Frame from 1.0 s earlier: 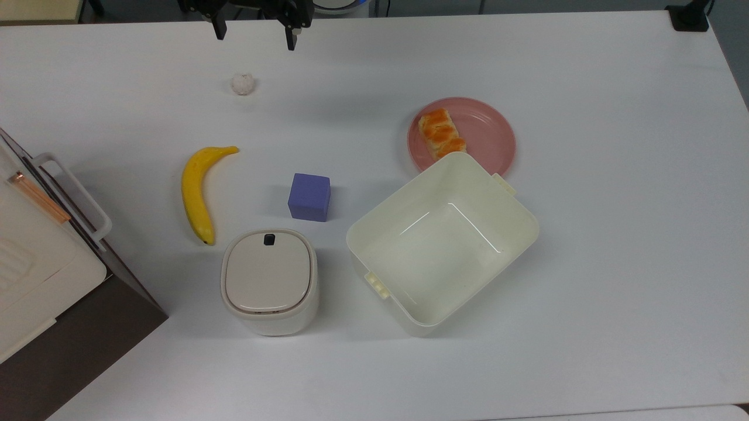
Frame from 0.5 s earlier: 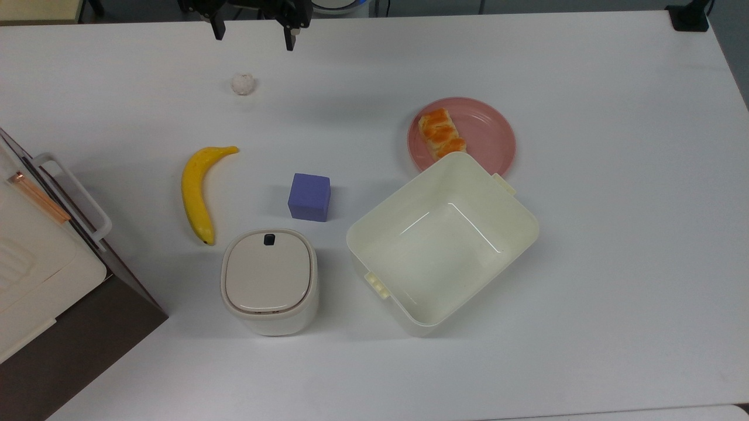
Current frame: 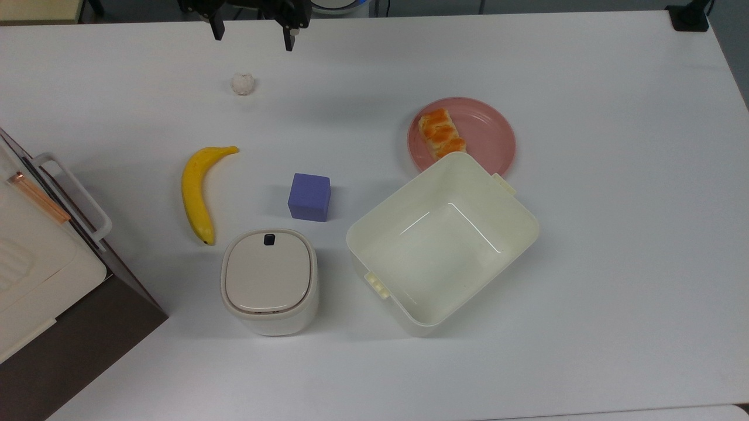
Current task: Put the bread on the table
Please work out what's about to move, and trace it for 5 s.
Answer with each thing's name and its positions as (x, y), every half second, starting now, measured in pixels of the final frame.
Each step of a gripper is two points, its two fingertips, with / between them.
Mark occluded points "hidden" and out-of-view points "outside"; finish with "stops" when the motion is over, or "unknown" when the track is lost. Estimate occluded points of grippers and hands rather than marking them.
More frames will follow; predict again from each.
gripper: (223, 37)/(287, 47) (226, 41)/(289, 50) (228, 41)/(290, 50) (232, 46)/(294, 54) (240, 50)/(301, 57) (271, 68)/(328, 71) (326, 93)/(380, 100) (399, 95)/(449, 101) (424, 112)/(472, 119) (420, 124)/(466, 132) (430, 132)/(453, 136)

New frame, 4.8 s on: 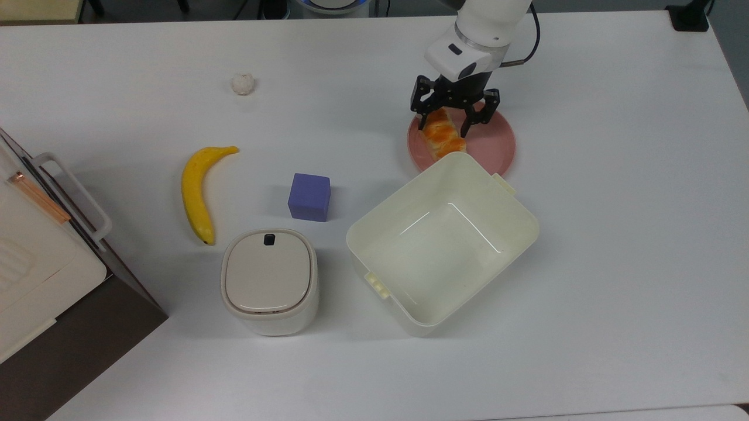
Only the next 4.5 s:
toasted bread roll: (442, 134) (437, 139) (416, 105) (364, 108) (350, 109) (346, 113) stops
gripper: (423, 127)/(462, 134) (436, 136)/(441, 136) (412, 95)/(417, 94) (360, 99)/(364, 98) (330, 106)/(348, 103) (305, 106)/(354, 104) (269, 97)/(326, 103) (221, 59)/(281, 70) (209, 48)/(269, 65) (207, 48)/(267, 65)

